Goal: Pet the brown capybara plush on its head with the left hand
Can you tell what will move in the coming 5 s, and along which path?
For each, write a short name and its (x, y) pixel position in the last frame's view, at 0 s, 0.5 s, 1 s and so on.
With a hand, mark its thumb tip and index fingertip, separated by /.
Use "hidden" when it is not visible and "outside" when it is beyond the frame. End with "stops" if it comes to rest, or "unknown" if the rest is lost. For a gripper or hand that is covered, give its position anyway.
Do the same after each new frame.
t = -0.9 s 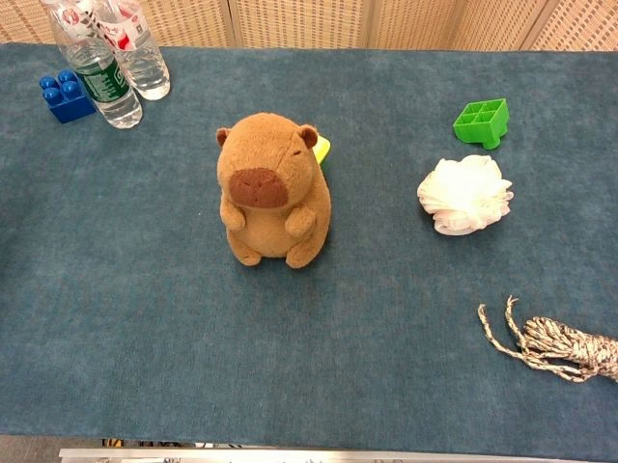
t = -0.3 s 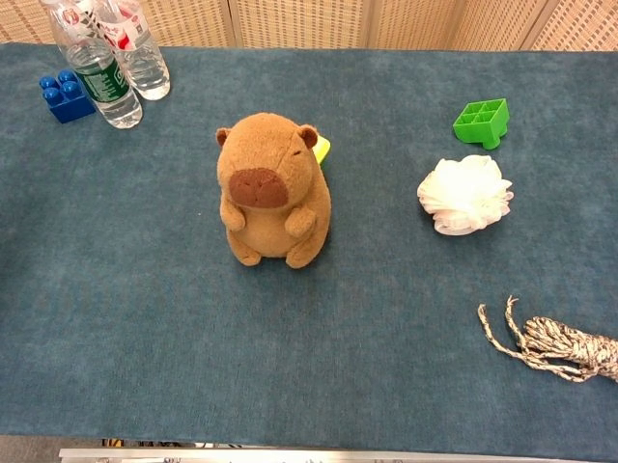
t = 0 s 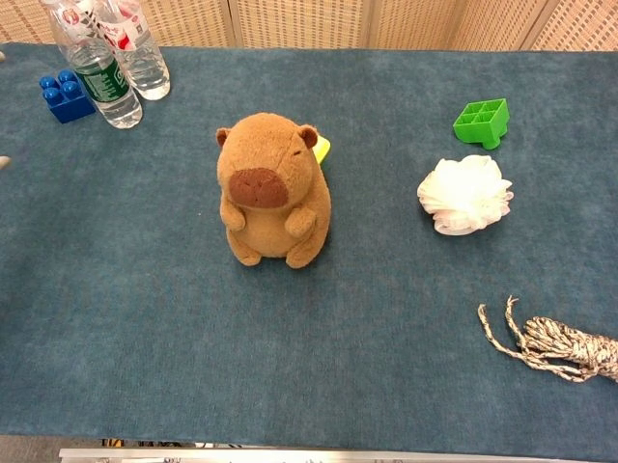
brown capybara plush: (274, 189) (274, 189) (274, 189) (274, 189) (274, 189) (267, 188) (266, 187) stops
left robot hand: (9, 161)/(4, 57) (101, 143)/(137, 63) (178, 147)/(228, 89) (235, 151)/(289, 95) (287, 169)/(329, 119) (287, 171)/(318, 124) (283, 157)/(317, 107) (294, 176)/(330, 111) (297, 179)/(327, 114) (292, 168)/(323, 101) (293, 172)/(320, 107)

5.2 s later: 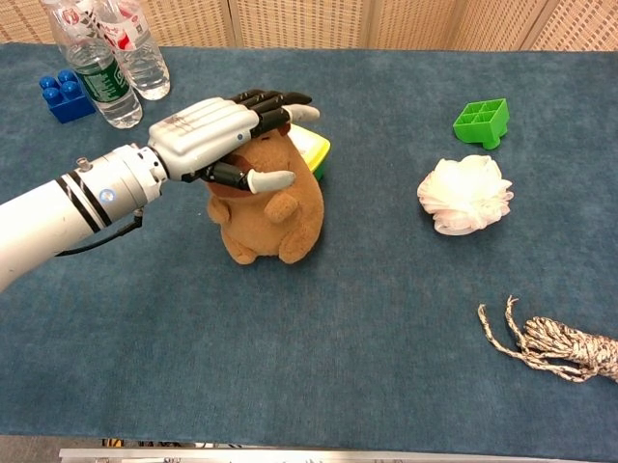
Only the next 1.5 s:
left robot hand: (295, 177)/(320, 115) (284, 154)/(307, 93) (213, 114)/(232, 47) (98, 139)/(96, 28)

